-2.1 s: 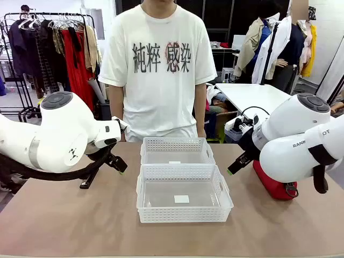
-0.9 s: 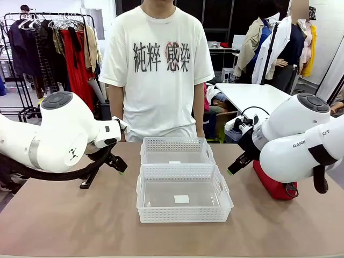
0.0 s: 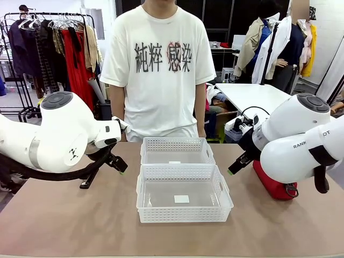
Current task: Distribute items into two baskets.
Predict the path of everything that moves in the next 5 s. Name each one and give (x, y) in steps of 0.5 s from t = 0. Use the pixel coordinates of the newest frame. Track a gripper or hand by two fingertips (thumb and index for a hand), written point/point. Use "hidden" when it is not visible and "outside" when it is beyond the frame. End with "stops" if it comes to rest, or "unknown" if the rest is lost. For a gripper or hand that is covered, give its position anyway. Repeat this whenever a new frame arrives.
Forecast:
robot's left gripper: (124, 173)/(107, 162) (136, 174)/(118, 163) (138, 174)/(121, 164) (138, 174)/(120, 164) (136, 176)/(118, 165) (131, 172)/(114, 164) (132, 153)/(115, 156) (132, 151)/(116, 156) (135, 137)/(119, 152) (127, 86)/(120, 114) (124, 65)/(124, 95)
robot's right gripper: (245, 162)/(229, 173) (255, 153)/(238, 165) (253, 155)/(235, 168) (254, 154)/(236, 168) (250, 157)/(232, 169) (229, 156)/(210, 161) (232, 138)/(216, 131) (232, 139)/(217, 131) (218, 127)/(210, 105) (218, 99)/(218, 71) (224, 90)/(226, 62)

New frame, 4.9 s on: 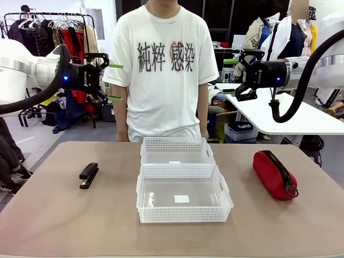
hand on the right: (200, 144)/(204, 150) (200, 144)/(204, 150) (200, 144)/(204, 150) (200, 144)/(204, 150) (216, 140)/(224, 148) (234, 135)/(248, 146) (246, 134)/(263, 147) (243, 130)/(260, 142) (240, 130)/(255, 144) stops
robot's left gripper: (125, 69)/(123, 98) (124, 66)/(124, 95) (121, 58)/(122, 88) (120, 54)/(121, 84) stops
robot's right gripper: (222, 92)/(224, 63) (225, 90)/(227, 62) (225, 87)/(228, 58) (226, 80)/(230, 51) (226, 81)/(230, 52) (226, 81)/(230, 52) (226, 81)/(230, 52) (226, 81)/(230, 52) (226, 81)/(230, 52) (226, 82)/(229, 53) (232, 101)/(221, 78)

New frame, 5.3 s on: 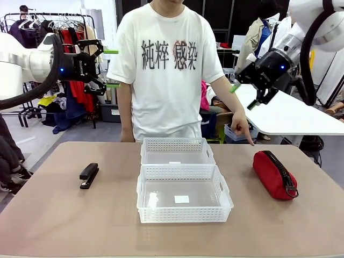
red zippered pencil pouch: (275, 175) (275, 175) (275, 175) (275, 175) (275, 175) (275, 175) (275, 175) (275, 175) (275, 166) (270, 148) (263, 131)
hand on the right: (239, 132)/(254, 145) (240, 133)/(254, 146) (241, 134)/(255, 147) (242, 134)/(256, 147) (242, 135)/(256, 148) (242, 135)/(256, 149) (242, 135)/(256, 149) (242, 135)/(255, 149) (241, 135)/(253, 148) (236, 132)/(248, 143) (229, 126)/(242, 134)
robot's right gripper: (246, 108)/(229, 92) (274, 130)/(253, 121) (287, 138)/(264, 134) (288, 139)/(264, 135) (288, 154)/(267, 154) (288, 164)/(267, 164) (283, 167)/(268, 168) (278, 168)/(273, 168) (278, 162)/(276, 162) (271, 140)/(269, 140) (264, 122)/(261, 121)

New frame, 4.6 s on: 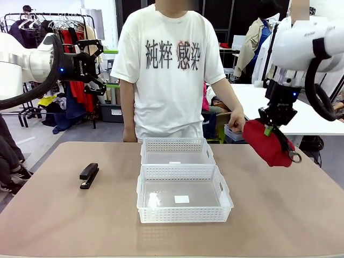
red zippered pencil pouch: (268, 143) (261, 128) (261, 128) (261, 128) (260, 125) (254, 113) (247, 104) (244, 93) (245, 87) stops
hand on the right: (235, 131)/(246, 141) (228, 125)/(241, 132) (204, 140)/(209, 145) (202, 141)/(206, 147) (200, 142)/(204, 148) (200, 142)/(204, 149) (201, 142)/(205, 149) (201, 142)/(205, 149) (202, 142)/(205, 149) (200, 124)/(205, 133) (196, 123)/(203, 137)
robot's right gripper: (269, 134)/(267, 134) (264, 120)/(261, 120) (263, 120)/(260, 120) (263, 120)/(260, 120) (263, 120)/(260, 120) (258, 104)/(255, 104) (250, 98)/(248, 98) (248, 86)/(246, 85) (249, 78)/(247, 78) stops

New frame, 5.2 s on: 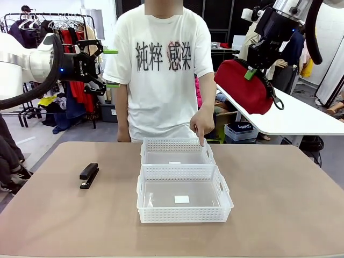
red zippered pencil pouch: (245, 87) (245, 87) (244, 89) (240, 93) (233, 101) (225, 110) (212, 117) (211, 121) stops
hand on the left: (131, 147)/(126, 154) (130, 148)/(125, 154) (133, 147)/(129, 154) (135, 147)/(131, 154) (135, 147)/(131, 154) (134, 147)/(130, 154) (161, 89)/(157, 79) (160, 107)/(155, 83) (161, 103)/(154, 77) (162, 95)/(154, 69) (161, 91)/(153, 67)
hand on the right: (193, 131)/(203, 146) (189, 132)/(197, 149) (190, 130)/(197, 147) (191, 130)/(197, 146) (190, 130)/(196, 147) (189, 130)/(195, 147) (188, 125)/(191, 141) (194, 132)/(197, 142) (195, 135)/(197, 143) stops
robot's right gripper: (249, 79)/(247, 79) (249, 79)/(247, 79) (249, 79)/(247, 79) (247, 87)/(245, 87) (243, 95)/(243, 96) (228, 102)/(228, 102) (214, 110)/(214, 111) (211, 113)/(211, 114) stops

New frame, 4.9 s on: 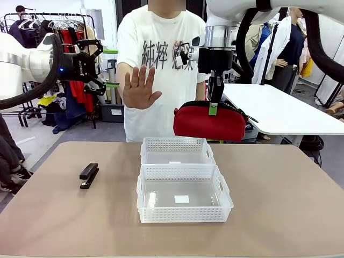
red zippered pencil pouch: (210, 121) (210, 121) (210, 121) (209, 122) (208, 122) (199, 126) (192, 146) (191, 169) (191, 174) (189, 176) (182, 183)
hand on the left: (161, 93)/(153, 68) (162, 85)/(152, 64) (151, 132)/(153, 152) (152, 133)/(153, 153) (152, 133)/(154, 154) (152, 133)/(153, 154) (152, 135)/(153, 156) (152, 137)/(153, 159) stops
robot's right gripper: (211, 114)/(211, 115) (211, 114)/(211, 115) (211, 114)/(211, 115) (211, 114)/(211, 115) (211, 114)/(211, 115) (202, 118)/(202, 119) (193, 140)/(194, 141) (192, 161)/(193, 163) (193, 166)/(193, 168) (190, 169)/(191, 171) (183, 176)/(184, 178)

